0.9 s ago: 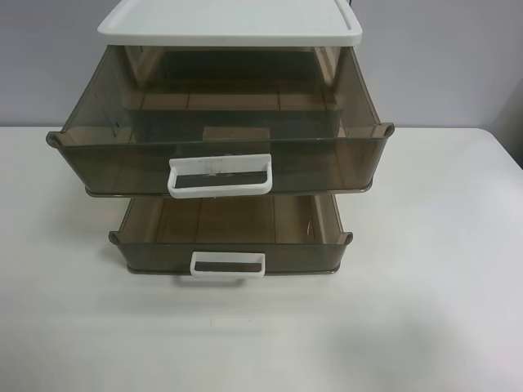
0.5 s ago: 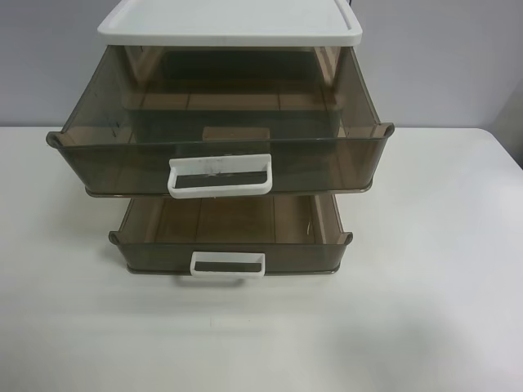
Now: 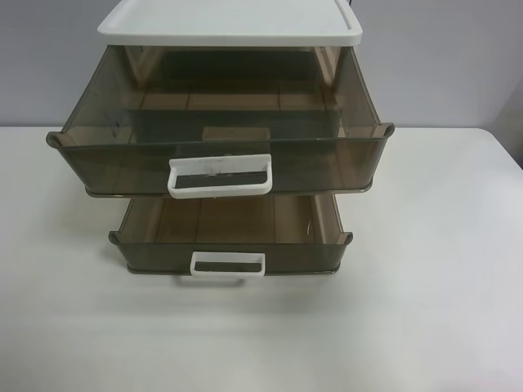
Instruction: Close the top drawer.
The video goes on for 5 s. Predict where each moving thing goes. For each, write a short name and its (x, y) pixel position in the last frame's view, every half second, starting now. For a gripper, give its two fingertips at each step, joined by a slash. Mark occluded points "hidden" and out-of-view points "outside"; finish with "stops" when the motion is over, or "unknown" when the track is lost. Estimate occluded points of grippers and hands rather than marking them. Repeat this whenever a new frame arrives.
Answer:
translucent brown drawer with white handle: (223, 124) (223, 124) (223, 124) (223, 124) (221, 110) (226, 93) (231, 79) (232, 74) stops
black robot gripper: outside (345, 204)/(395, 128) (232, 334)/(190, 290) (194, 354)/(161, 323) (202, 295)/(177, 268) (205, 233)/(181, 207) (201, 180)/(178, 156) (203, 155)/(181, 129) (245, 141)/(233, 81) (377, 174)/(416, 88) outside

